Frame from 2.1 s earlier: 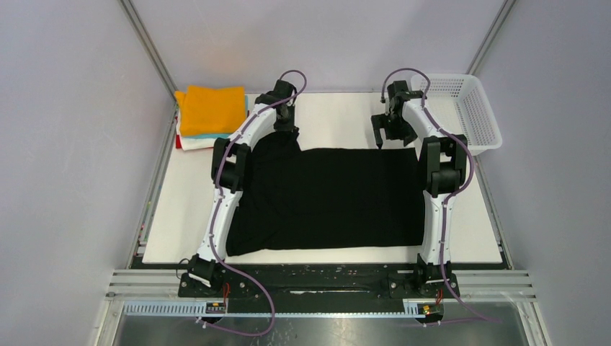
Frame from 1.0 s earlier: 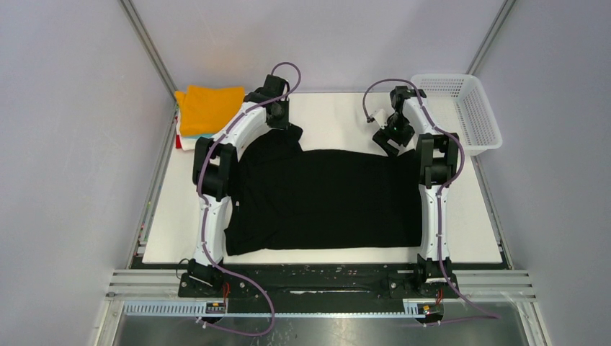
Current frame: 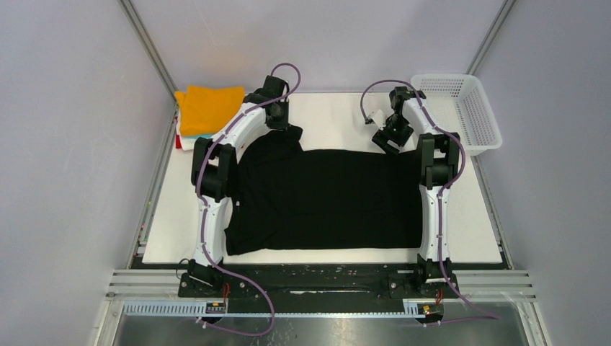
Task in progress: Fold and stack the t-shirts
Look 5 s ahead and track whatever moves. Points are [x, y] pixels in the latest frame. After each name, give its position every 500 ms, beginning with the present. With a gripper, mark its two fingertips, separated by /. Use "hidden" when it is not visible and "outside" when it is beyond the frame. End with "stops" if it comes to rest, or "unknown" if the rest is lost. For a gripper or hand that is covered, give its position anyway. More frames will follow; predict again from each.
black t-shirt: [325, 197] [325, 197] [325, 197] [325, 197] [325, 199] [327, 207] [329, 213] [329, 214] [329, 214] [331, 214] [335, 216]
robot's left gripper: [284, 128]/[285, 128] [283, 128]/[284, 128] [283, 126]/[284, 126] [280, 129]/[281, 129] [276, 147]/[277, 147] [273, 170]/[274, 170] [263, 195]/[264, 195] [246, 229]/[271, 228] [269, 203]/[295, 195] [281, 202]/[306, 197] [297, 224]/[323, 226]
robot's right gripper: [392, 160]/[402, 146] [395, 161]/[402, 149] [397, 159]/[397, 159] [397, 156]/[397, 156] [398, 168]/[398, 168] [402, 177]/[402, 177] [407, 183]/[407, 183] [416, 212]/[408, 192] [389, 143]/[407, 121] [390, 137]/[417, 140] [388, 138]/[415, 142]

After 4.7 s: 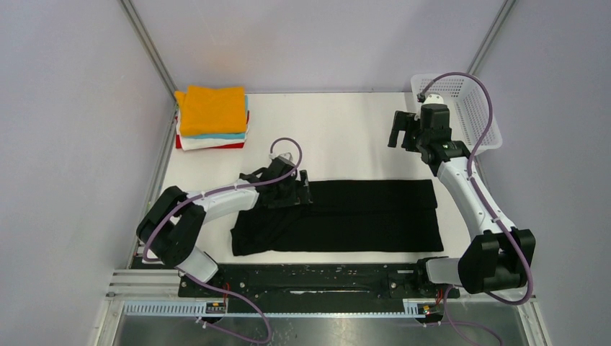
black t-shirt: [334, 215] [337, 217] [337, 217] [344, 195] [331, 183] [324, 183] [324, 183] [324, 183] [324, 183] [324, 183] [320, 162]
robot's left gripper: [287, 204]/[312, 201] [301, 232]/[326, 235] [283, 202]/[306, 195] [289, 163]/[309, 150] [332, 111]/[339, 94] [330, 102]/[341, 86] [303, 180]/[324, 175] [291, 255]/[307, 253] [289, 267]/[300, 267] [299, 261]/[300, 261] [305, 218]/[306, 217]
robot's right gripper: [391, 137]/[418, 140] [386, 141]/[412, 146] [376, 163]/[399, 172] [367, 193]/[390, 202] [310, 209]/[330, 212] [317, 193]/[338, 190] [349, 224]/[372, 222] [358, 252]/[373, 253] [360, 257]/[371, 258] [367, 261]/[367, 261] [350, 221]/[350, 221]

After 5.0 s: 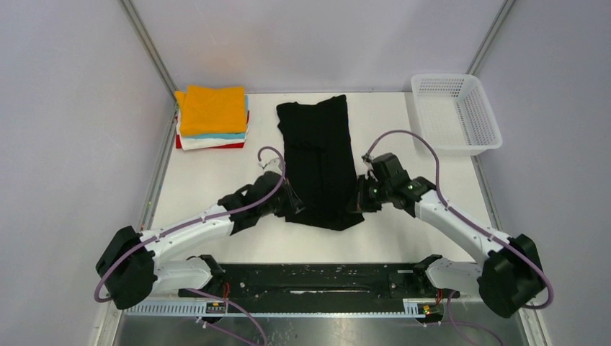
black t-shirt: [320, 162] [319, 154] [318, 149] [318, 149] [318, 149] [318, 149] [316, 161] [314, 165] [311, 155] [311, 143] [312, 138]
robot's left gripper: [303, 205]/[304, 205] [297, 161]/[298, 161] [295, 153]/[296, 152] [281, 151]/[297, 145] [276, 193]/[291, 188] [286, 193]/[290, 192] [283, 202]/[284, 202] [285, 201]/[286, 201] [280, 146]/[281, 146] [283, 115]/[284, 114] [279, 113]/[297, 101]
robot's right gripper: [347, 209]/[347, 209] [344, 162]/[344, 162] [346, 151]/[346, 151] [341, 145]/[355, 150] [351, 187]/[365, 192] [352, 197]/[357, 199] [355, 203]/[355, 203] [354, 201]/[354, 201] [348, 146]/[348, 146] [350, 119]/[350, 119] [342, 108]/[356, 122]

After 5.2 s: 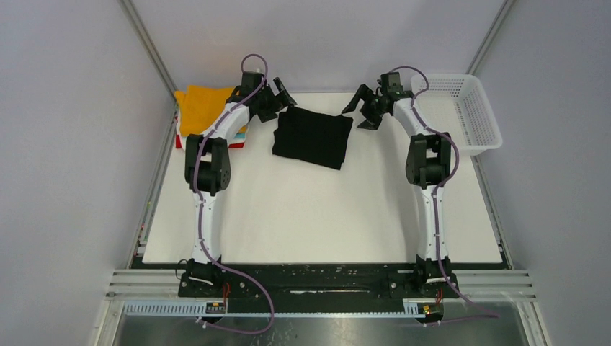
black t-shirt: [312, 138] [309, 142] [308, 167] [308, 182] [311, 179] [292, 153] [252, 122] [245, 111] [240, 99] [237, 96] [219, 103]
robot's left gripper: [278, 115]/[296, 103] [293, 142]/[309, 130] [286, 187]/[304, 175] [267, 177]/[290, 167] [284, 172]/[287, 171] [271, 132]/[273, 132] [240, 98]/[242, 98] [232, 85]/[233, 85] [228, 70]/[229, 71] [217, 67]/[219, 67] [195, 81]/[197, 81]
robot's right gripper: [342, 113]/[357, 126] [307, 135]/[324, 145] [317, 180]/[335, 189] [331, 166]/[351, 171] [338, 164]/[359, 171] [354, 160]/[377, 165] [363, 160]/[387, 163] [366, 161]/[391, 163] stops

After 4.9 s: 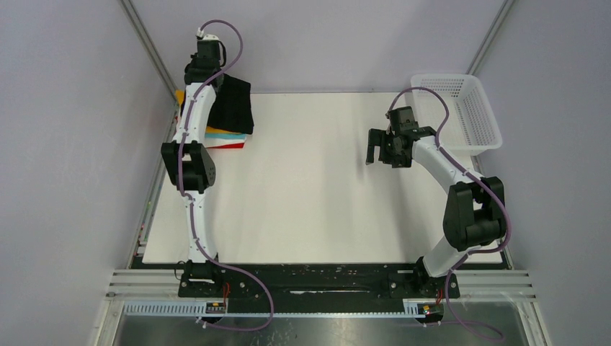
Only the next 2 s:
black t-shirt: [221, 103] [210, 103] stops
robot's left gripper: [197, 81]/[199, 81] [185, 78]/[186, 79] [167, 89]/[192, 88] [179, 95]/[206, 84] [211, 162]/[236, 148]
robot's right gripper: [367, 162]/[392, 165] [368, 164]/[393, 167] [371, 162]/[396, 165] [380, 153]/[405, 160] [393, 162]/[418, 171]

